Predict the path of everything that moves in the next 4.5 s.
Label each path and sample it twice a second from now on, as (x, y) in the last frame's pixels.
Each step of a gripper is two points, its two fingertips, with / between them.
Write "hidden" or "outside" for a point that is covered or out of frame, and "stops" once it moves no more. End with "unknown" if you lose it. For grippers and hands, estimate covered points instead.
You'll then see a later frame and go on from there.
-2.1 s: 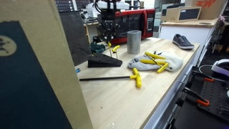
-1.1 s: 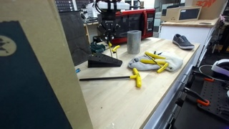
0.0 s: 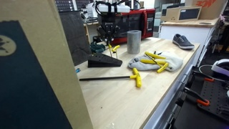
gripper: (110, 45)/(108, 46) (110, 46)/(108, 46) (115, 47)/(105, 47) (117, 43)/(103, 42) (119, 43)/(105, 42) (132, 35)/(122, 34) (144, 23)/(140, 24) (153, 11)/(151, 10) (162, 2)/(162, 1) (165, 2)/(165, 1)

